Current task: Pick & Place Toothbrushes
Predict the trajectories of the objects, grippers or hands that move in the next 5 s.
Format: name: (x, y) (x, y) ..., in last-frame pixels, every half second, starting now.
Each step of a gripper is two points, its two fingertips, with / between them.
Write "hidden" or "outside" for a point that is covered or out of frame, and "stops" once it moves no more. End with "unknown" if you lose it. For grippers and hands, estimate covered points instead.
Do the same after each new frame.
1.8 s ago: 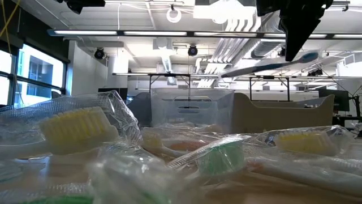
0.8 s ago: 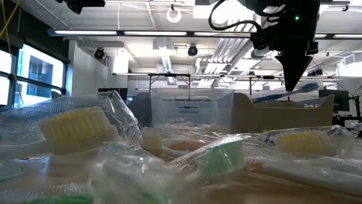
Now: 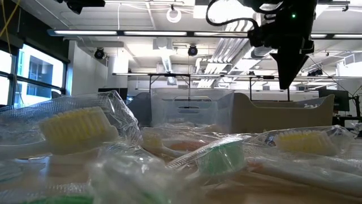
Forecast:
robot's right gripper: (284, 89)/(285, 89) (277, 72)/(277, 72) (258, 71)/(258, 71) (236, 74)/(236, 74) (235, 83)/(235, 83) (244, 87)/(244, 87) (246, 97)/(246, 97) (248, 108)/(247, 107) (246, 108)/(245, 107) (249, 125)/(247, 124) (249, 131)/(247, 130)

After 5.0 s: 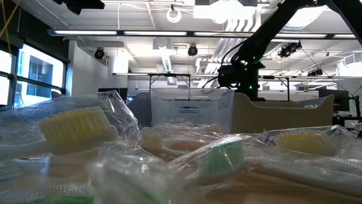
wrapped red and white toothbrush: hidden hidden hidden hidden (234, 42) (214, 40) (198, 31) (186, 28) (179, 38) (178, 45) (182, 50)
robot's left gripper: (105, 6)/(105, 6) (105, 6)/(105, 6) (105, 6)/(105, 6) (108, 5)/(108, 5) outside (109, 20)/(109, 20) (119, 31)/(119, 31) (139, 25)/(139, 25) (150, 28)/(150, 28) (150, 30)/(150, 23) (150, 31)/(150, 25)
robot's right gripper: (249, 131)/(247, 130) (249, 133)/(248, 133) (252, 119)/(252, 119) (247, 77)/(247, 77) (238, 48)/(238, 49) (216, 44)/(217, 44) (199, 40)/(199, 40) (187, 32)/(188, 33) (176, 44)/(177, 45) (175, 45)/(175, 46) (185, 56)/(186, 57)

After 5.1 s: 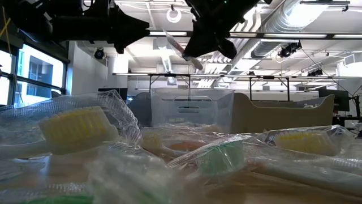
wrapped red and white toothbrush: (183, 52) (189, 82) (196, 100) (197, 119) (195, 125) stops
robot's left gripper: (150, 32)/(150, 25) (151, 34)/(150, 27) (150, 39)/(150, 32) (150, 39)/(150, 32) (150, 39)/(150, 33) (150, 39)/(150, 33) (150, 41)/(150, 35) (148, 52)/(148, 46) (148, 55)/(149, 50) (147, 58)/(148, 51) (147, 60)/(148, 53)
robot's right gripper: (185, 58)/(185, 59) (189, 85)/(190, 86) (198, 102)/(198, 102) (195, 105)/(200, 107) (192, 91)/(196, 94) (193, 54)/(195, 56) (195, 51)/(196, 53) (198, 60)/(199, 61) (203, 66)/(204, 67) (201, 65)/(203, 66) (193, 53)/(194, 54)

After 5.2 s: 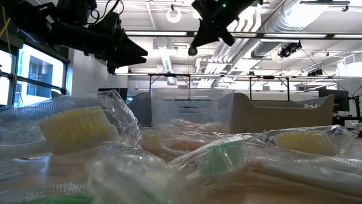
wrapped blue toothbrush: hidden hidden hidden hidden hidden hidden hidden (219, 61) (247, 44) (260, 46) (263, 60)
robot's right gripper: (193, 45)/(193, 46) (200, 80)/(200, 80) (202, 101)/(207, 103) (204, 119)/(209, 120) (206, 128)/(211, 129) (207, 129)/(208, 129) (199, 107)/(200, 107) (204, 49)/(205, 50) (226, 30)/(226, 31) (243, 44)/(243, 44) (244, 65)/(244, 65)

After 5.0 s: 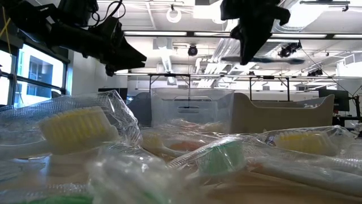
wrapped blue toothbrush: (263, 60) (271, 73) (274, 82) (272, 99) (274, 107) (276, 112) (277, 115) stops
robot's left gripper: (145, 66)/(146, 60) (143, 71)/(144, 66) (143, 71)/(144, 66) (143, 71)/(144, 66) (143, 71)/(144, 66) (143, 71)/(144, 66) (143, 71)/(144, 66) (142, 74)/(143, 68) (140, 76)/(142, 71) stops
robot's right gripper: (244, 65)/(244, 65) (254, 84)/(253, 84) (248, 90)/(248, 91) (244, 106)/(244, 107) (246, 116)/(246, 116) (246, 113)/(247, 116) (238, 83)/(238, 86) (242, 80)/(242, 81) (201, 66)/(201, 67) (180, 45)/(180, 46) (187, 63)/(187, 64)

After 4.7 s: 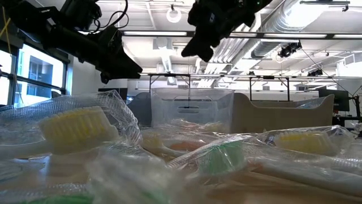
wrapped yellow toothbrush: (294, 144) (294, 144) (294, 144) (294, 144) (294, 144) (294, 144) (294, 144) (294, 144) (294, 144) (297, 150) (298, 151)
robot's right gripper: (183, 52)/(183, 53) (191, 65)/(191, 66) (204, 55)/(205, 56) (227, 33)/(228, 36) outside outside outside outside outside outside outside

